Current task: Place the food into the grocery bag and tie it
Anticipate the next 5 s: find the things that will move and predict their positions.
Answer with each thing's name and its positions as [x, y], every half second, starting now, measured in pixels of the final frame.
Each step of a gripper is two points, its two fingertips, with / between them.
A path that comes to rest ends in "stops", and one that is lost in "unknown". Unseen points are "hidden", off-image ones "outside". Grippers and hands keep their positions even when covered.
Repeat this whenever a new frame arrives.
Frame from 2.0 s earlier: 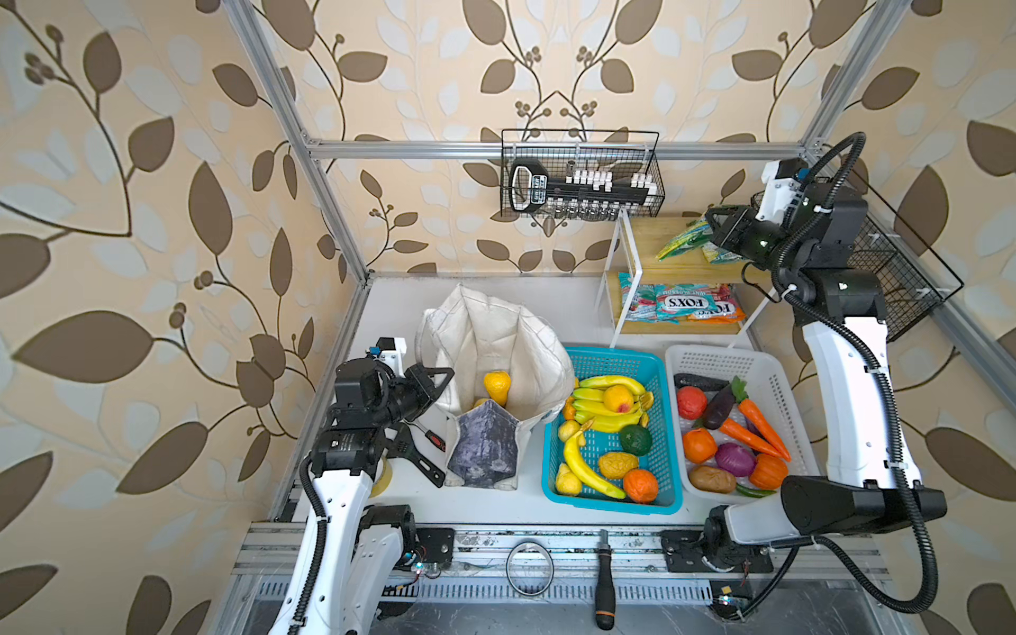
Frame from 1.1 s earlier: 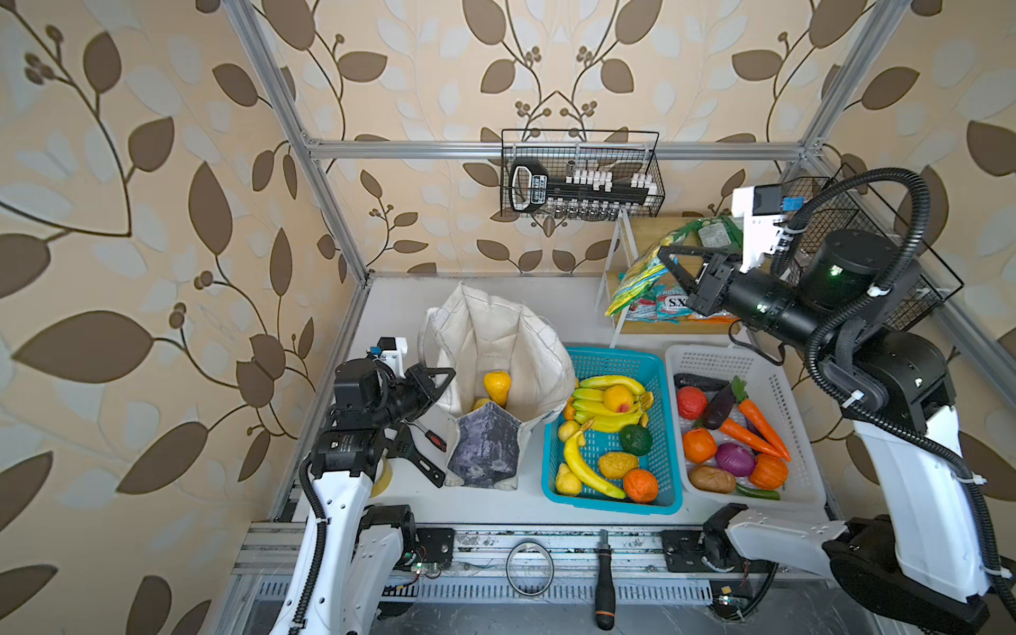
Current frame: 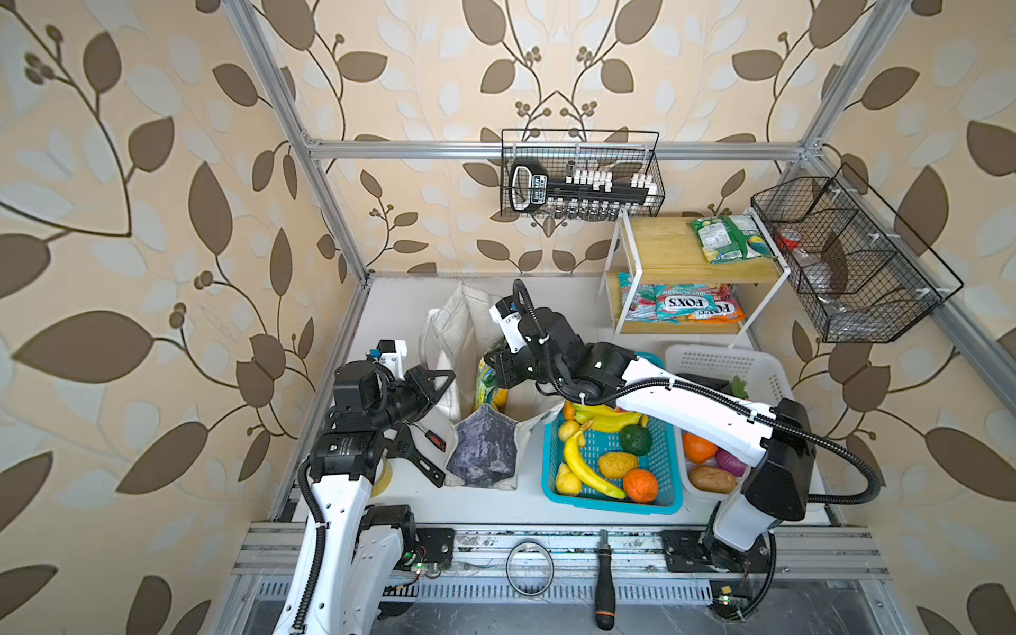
yellow-green snack packet: [487, 383] [486, 359] [480, 370] [485, 379] [492, 380] [484, 383] stops
robot's right gripper: [486, 356]/[487, 356] [489, 332]/[490, 332] [467, 359]/[468, 359] [499, 376]/[500, 375] [510, 375]/[515, 373] [501, 365]/[542, 349] [554, 323]/[599, 307] [686, 247]/[732, 256] [720, 249]/[750, 262] [715, 253]/[734, 262] [716, 253]/[728, 260]

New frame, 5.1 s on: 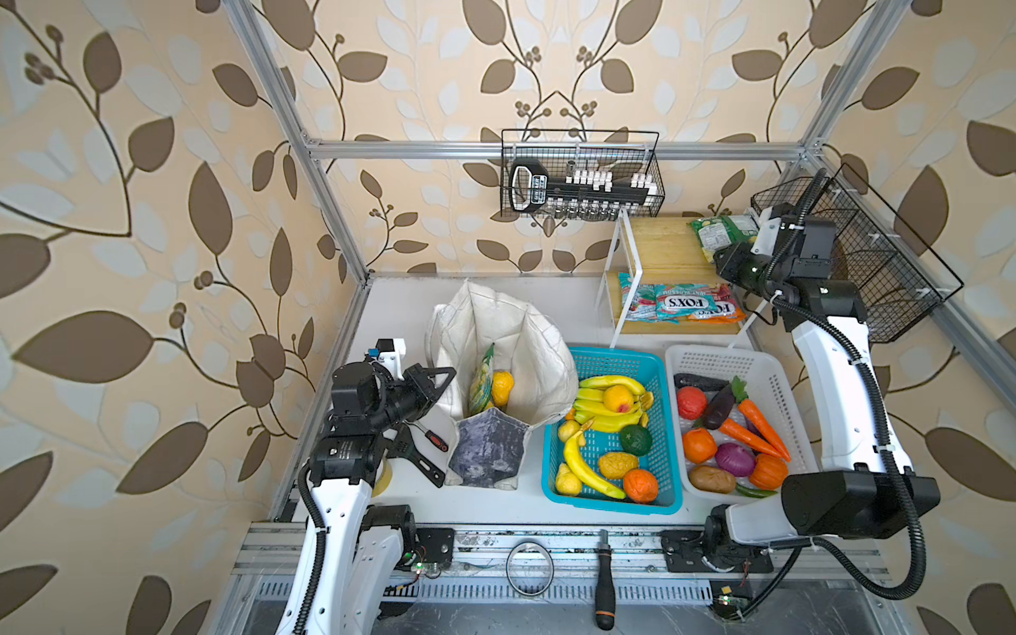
green and white snack packet: [729, 238] [727, 237] [725, 233] [724, 233] [721, 232] [703, 236] [691, 235] [688, 234] [689, 242] [667, 255] [615, 288]
robot's right gripper: [716, 254]/[727, 259] [711, 254]/[727, 262] [711, 249]/[727, 258] [708, 252]/[724, 261] [713, 256]/[715, 256] [689, 259]/[690, 260] [685, 259]/[698, 266] [686, 258]/[687, 259] [698, 247]/[699, 247] [682, 239]/[682, 239] [626, 273]/[627, 273]

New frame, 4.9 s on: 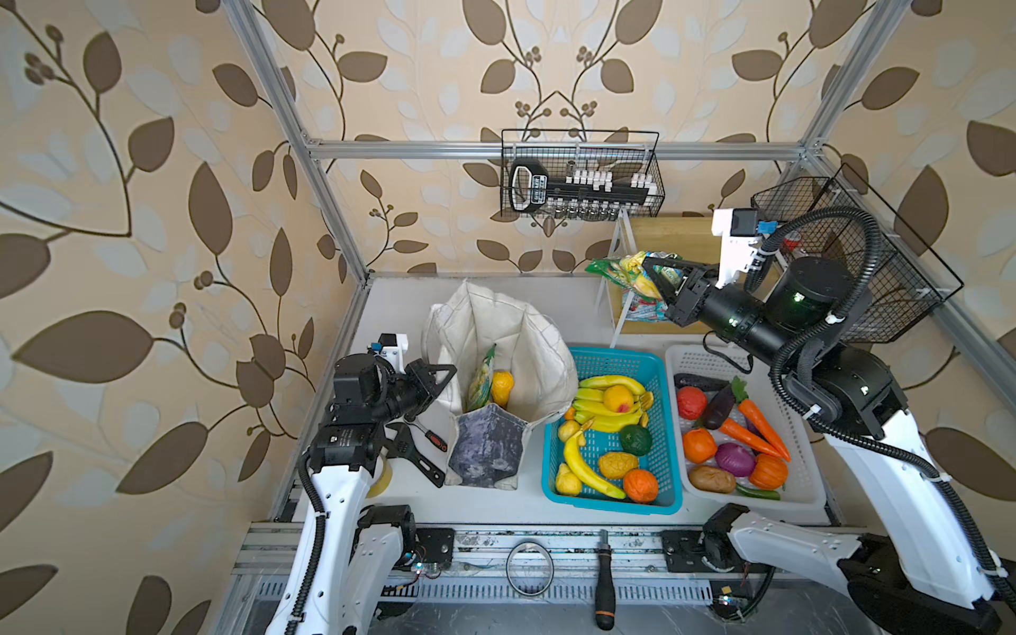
green and white snack packet: [635, 275] [536, 340] [498, 364] [500, 337] [491, 359] [491, 368] [493, 366] [495, 364] stops
robot's left gripper: [455, 367]/[455, 367] [453, 364]/[453, 364] [453, 365]/[453, 365] [454, 365]/[455, 365] [455, 364]/[455, 364] [455, 364]/[455, 364] [454, 365]/[454, 364] [454, 366]/[454, 366] [454, 366]/[454, 366] [452, 364]/[452, 364] [437, 353]/[437, 353]
robot's right gripper: [645, 261]/[646, 261] [537, 335]/[538, 335] [498, 361]/[499, 360] [502, 328]/[503, 328] [485, 362]/[486, 361] [483, 384]/[489, 381] [481, 382]/[496, 376] [491, 367]/[528, 353] [565, 349]/[598, 343] [556, 376]/[572, 374] [572, 366]/[573, 366]

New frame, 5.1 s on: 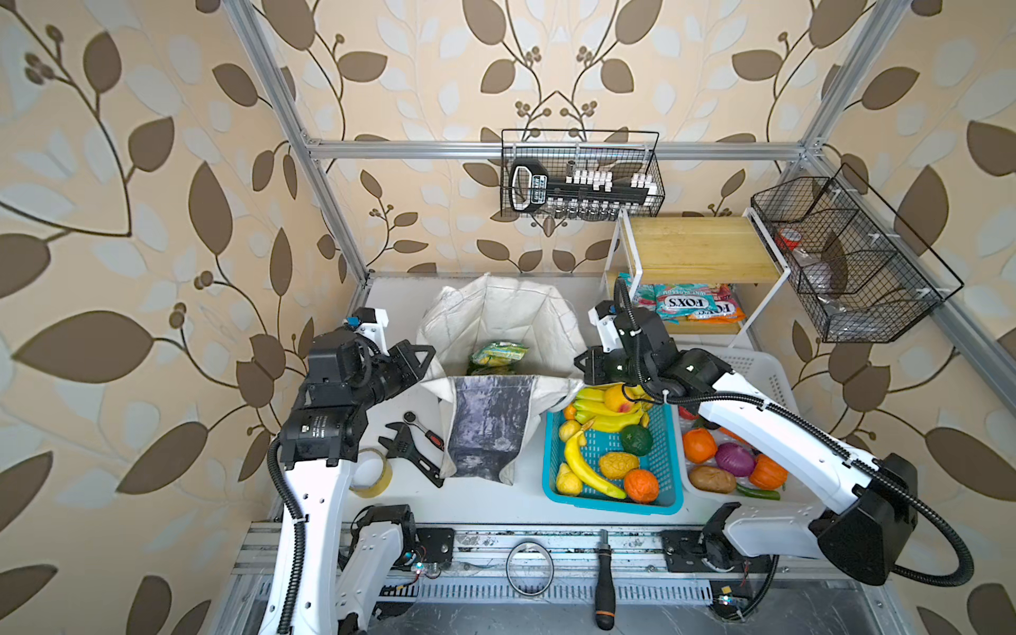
robot's left gripper: [432, 348]/[432, 348] [430, 367]/[430, 367] [437, 369]/[438, 369] [440, 369]/[440, 369] [447, 368]/[447, 368] stops
robot's right gripper: [577, 361]/[578, 361] [578, 358]/[579, 358] [553, 356]/[554, 356] [564, 343]/[599, 335] [655, 378]/[702, 379] [695, 392]/[741, 410] [710, 384]/[748, 409] [718, 391]/[746, 415] [715, 396]/[737, 416] [718, 401]/[730, 413] [718, 389]/[730, 400]

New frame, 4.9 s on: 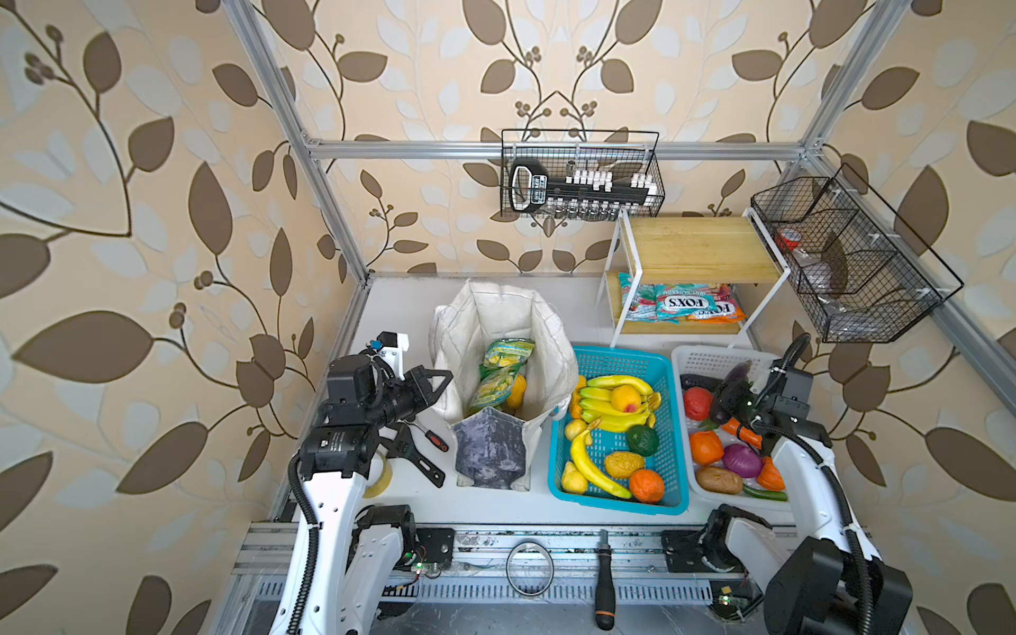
purple eggplant: [730, 392] [724, 389] [710, 384] [664, 398] [570, 360] [515, 348] [498, 355] [493, 368] [491, 370] [480, 388] [474, 392]
robot's right gripper: [720, 388]/[732, 400] [714, 386]/[726, 397] [700, 383]/[712, 390] [654, 403]/[664, 404] [561, 369]/[574, 366] [504, 347]/[520, 344] [491, 375]/[507, 370] [489, 381]/[504, 377] [484, 381]/[505, 376] [482, 375]/[515, 366] [488, 353]/[530, 344]

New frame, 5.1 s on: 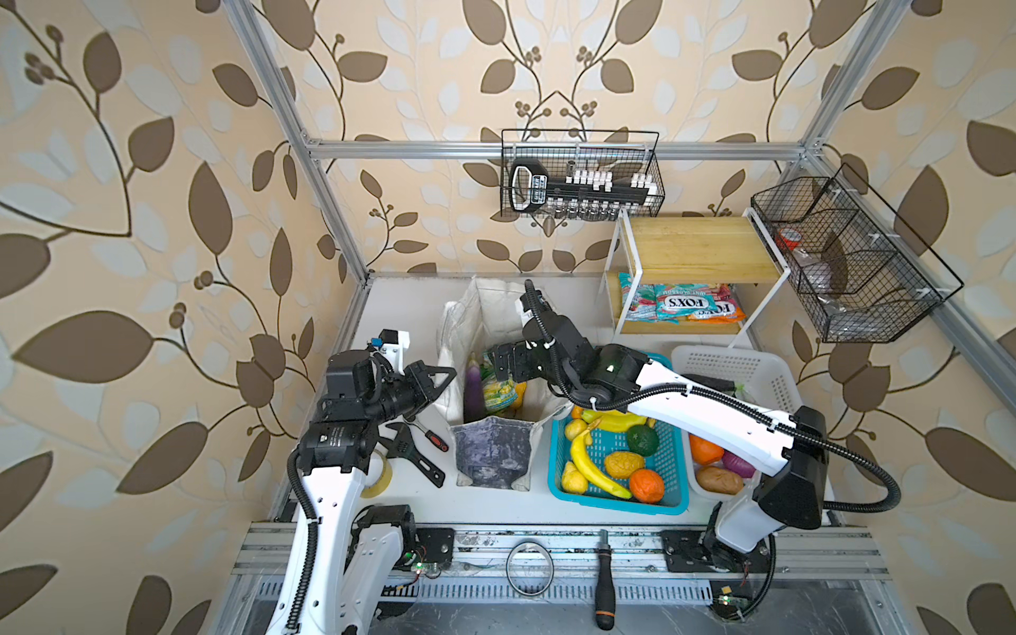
robot's right gripper: [490, 352]/[532, 342] [526, 336]/[572, 326] [647, 359]/[691, 364] [691, 394]/[731, 413] [741, 398]/[773, 430] [749, 398]/[776, 431] [766, 417]/[790, 449] [777, 425]/[800, 465] [765, 416]/[789, 455] [763, 413]/[788, 454] [760, 407]/[783, 444]

